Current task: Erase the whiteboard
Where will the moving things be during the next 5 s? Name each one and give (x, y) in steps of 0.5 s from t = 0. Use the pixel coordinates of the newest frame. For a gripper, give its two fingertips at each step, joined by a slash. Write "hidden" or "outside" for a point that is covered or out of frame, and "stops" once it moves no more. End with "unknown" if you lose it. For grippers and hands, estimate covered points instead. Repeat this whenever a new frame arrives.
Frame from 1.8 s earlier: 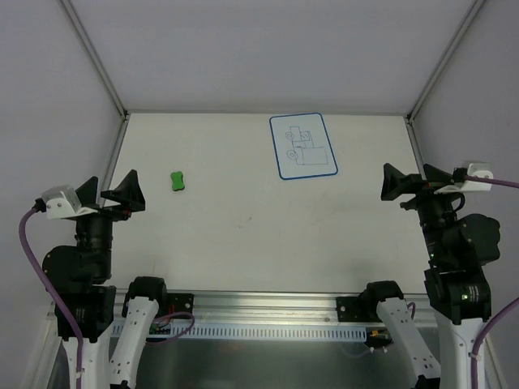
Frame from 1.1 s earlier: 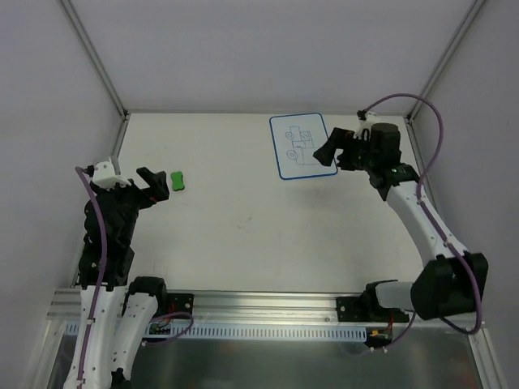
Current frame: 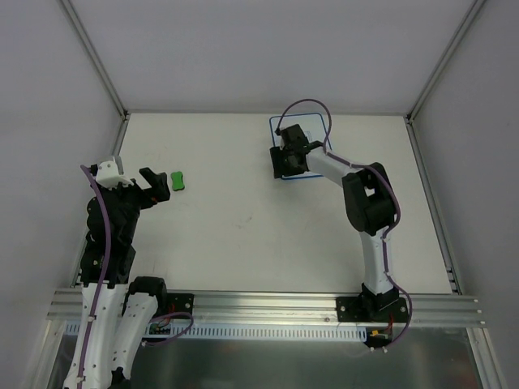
blue-framed whiteboard: (302, 146) (293, 161) (274, 201) (264, 223) stops
green eraser: (178, 181) (178, 181) (178, 181) (178, 181) (178, 181) (178, 181) (178, 181) (178, 181) (178, 181) (179, 182) (199, 187)
robot's left gripper: (132, 180)/(163, 172) (132, 180)/(163, 172) (132, 181)/(164, 173) (130, 182)/(162, 173) (140, 184)/(169, 175) (155, 188)/(181, 176) (158, 187)/(183, 175) (162, 184)/(186, 173) (169, 183)/(185, 177) (175, 178)/(181, 176) (195, 181)/(202, 179)
robot's right gripper: (275, 176)/(287, 174) (270, 186)/(275, 184) (242, 249)/(246, 246) (253, 206)/(262, 201) (304, 213)/(312, 213) (294, 210)/(300, 210) (289, 208)/(291, 208) stops

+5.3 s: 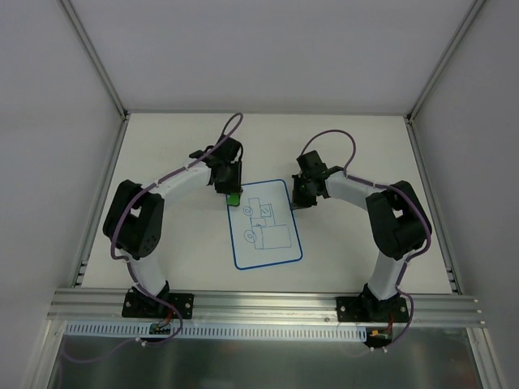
green eraser: (234, 196) (249, 204) (256, 206) (253, 219) (248, 221) (251, 236) (251, 232) (254, 210) (255, 211) (254, 218) (253, 215)
robot's left gripper: (233, 193)/(239, 193) (245, 202)/(251, 202) (254, 202)/(261, 203) (249, 212)/(256, 213) (240, 214)/(246, 214) (250, 232)/(257, 235) (253, 238)/(259, 240) (255, 198)/(261, 200) (270, 225)/(276, 228) (249, 206)/(255, 208) (242, 196)/(268, 203)
robot's right gripper: (292, 207)/(292, 207) (292, 207)/(292, 207) (292, 207)/(292, 207) (292, 207)/(292, 207) (292, 207)/(292, 207) (294, 206)/(294, 206) (294, 205)/(294, 205) (294, 205)/(294, 205) (295, 205)/(295, 205) (296, 204)/(296, 204) (300, 202)/(313, 204)

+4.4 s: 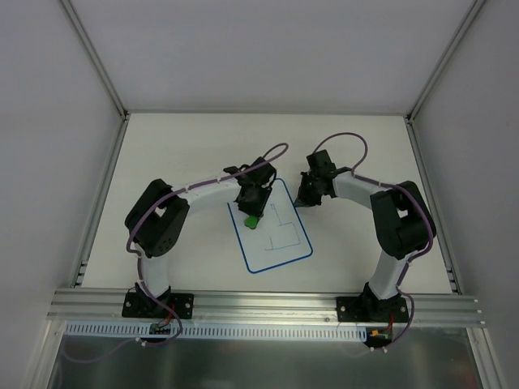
green eraser: (254, 219) (253, 216) (253, 213) (252, 210) (253, 209) (256, 209) (272, 207) (279, 201) (271, 197) (267, 215) (276, 223)
robot's left gripper: (253, 215)/(259, 217) (244, 201)/(266, 207) (205, 185)/(232, 183) (191, 211)/(218, 206) (192, 210)/(219, 205) (199, 210)/(223, 205) (226, 207)/(238, 205) (233, 203)/(234, 203) stops
robot's right gripper: (296, 204)/(296, 204) (299, 202)/(307, 204) (269, 196)/(290, 194) (249, 206)/(269, 206) (245, 203)/(262, 204) (253, 205)/(260, 205) (277, 203)/(284, 203) (279, 202)/(286, 202) (269, 195)/(275, 194) (281, 208)/(287, 208) (285, 218)/(292, 218)

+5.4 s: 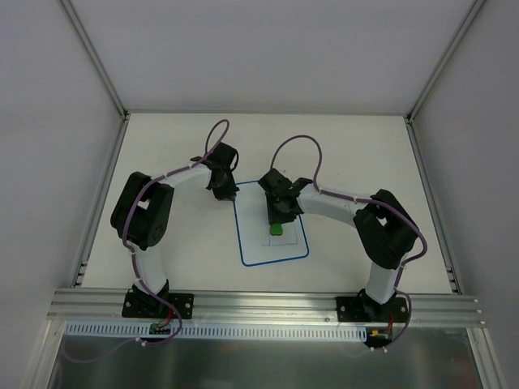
blue-framed whiteboard: (268, 220) (267, 220) (264, 220) (259, 221) (258, 222) (261, 218) (262, 204) (263, 201) (265, 200) stops
green eraser: (276, 225) (292, 222) (290, 235) (270, 238) (265, 231) (279, 216) (278, 201) (275, 203) (268, 211) (272, 218) (279, 216)
robot's left gripper: (233, 198)/(233, 198) (231, 198)/(232, 197) (232, 194)/(232, 194) (231, 192)/(231, 192) (231, 192)/(231, 192) (231, 190)/(236, 188) (225, 219)/(238, 217) (231, 225)/(232, 225) (232, 225)/(233, 225) stops
robot's right gripper: (273, 223)/(279, 222) (287, 219)/(293, 220) (289, 231)/(295, 230) (265, 242)/(271, 240) (245, 232)/(251, 230) (279, 213)/(285, 214) (277, 199)/(283, 199) (277, 194)/(283, 194) (258, 214)/(264, 213) (284, 215)/(290, 216) (276, 213)/(283, 214)

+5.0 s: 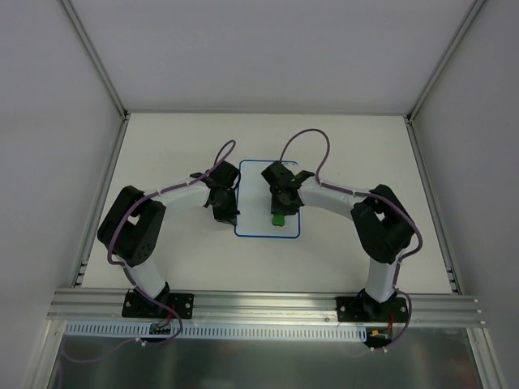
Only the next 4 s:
green eraser: (279, 216) (254, 216) (307, 207) (346, 202) stops
robot's left gripper: (235, 223)/(236, 222) (236, 223)/(236, 223) (238, 221)/(239, 221) (238, 221)/(239, 221) (226, 211)/(248, 206) (177, 146)/(210, 144) (81, 162)/(123, 156) (74, 180)/(116, 172) unknown
robot's right gripper: (276, 213)/(282, 214) (252, 213)/(258, 213) (305, 202)/(311, 204) (345, 197)/(351, 200) (340, 188)/(365, 196) (392, 149)/(428, 157) (427, 175)/(473, 181) (419, 180)/(463, 185) unknown

